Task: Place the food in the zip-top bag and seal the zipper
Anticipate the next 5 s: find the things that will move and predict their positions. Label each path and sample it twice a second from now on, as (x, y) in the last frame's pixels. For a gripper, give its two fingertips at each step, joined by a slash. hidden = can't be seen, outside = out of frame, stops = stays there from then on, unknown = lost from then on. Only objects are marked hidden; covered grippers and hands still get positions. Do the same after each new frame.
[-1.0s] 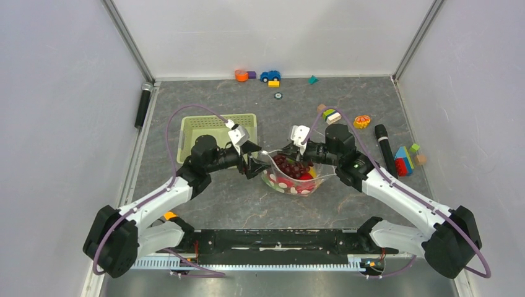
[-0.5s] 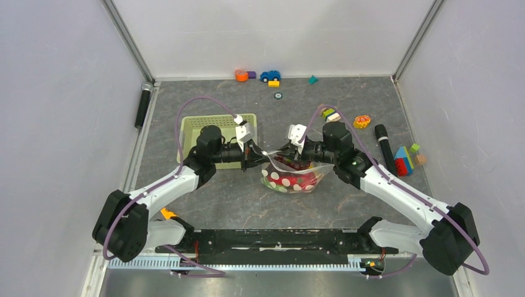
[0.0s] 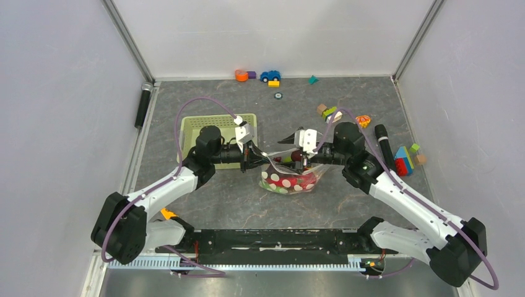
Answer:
polka-dot zip-top bag with food: (291, 171) (291, 172) (290, 172) (289, 173) (286, 175) (282, 177) (277, 176) (272, 174) (267, 173) stops
robot's left gripper: (272, 161)/(272, 161) (272, 161)/(272, 161) (271, 162)/(271, 162) (270, 162)/(270, 162) (267, 162)/(267, 162) (263, 164)/(263, 164) (259, 163)/(259, 163) (250, 159)/(250, 159) (242, 156)/(242, 156) (237, 157)/(237, 157) (235, 156)/(235, 156)
robot's right gripper: (276, 163)/(278, 143) (263, 158)/(263, 142) (262, 156)/(262, 147) (262, 151)/(262, 151) (264, 153)/(264, 153) (268, 154)/(268, 154) (272, 153)/(272, 153) (276, 150)/(276, 150) (280, 151)/(280, 151) (286, 147)/(286, 147) (295, 143)/(295, 143)

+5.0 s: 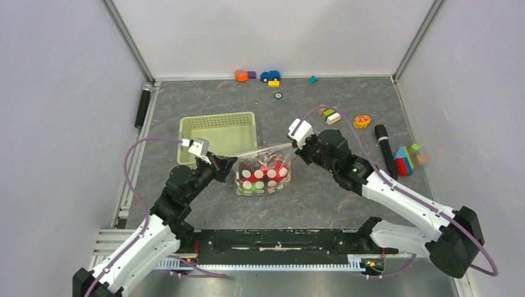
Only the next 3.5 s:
polka-dot zip-top bag with food: (263, 171) (264, 171) (267, 171) (281, 166) (294, 152) (309, 148) (327, 148) (336, 148)
robot's left gripper: (235, 156)/(235, 156) (234, 156)/(234, 156) (236, 157)/(236, 157) (240, 155)/(251, 160) (228, 145)/(246, 148) (206, 152)/(227, 149) (200, 157)/(221, 152) (192, 154)/(214, 148)
robot's right gripper: (295, 143)/(295, 143) (303, 141)/(303, 141) (305, 141)/(305, 141) (320, 140)/(320, 140) (339, 136)/(339, 136) (367, 146)/(367, 146) (376, 157)/(399, 162) (372, 139)/(398, 149)

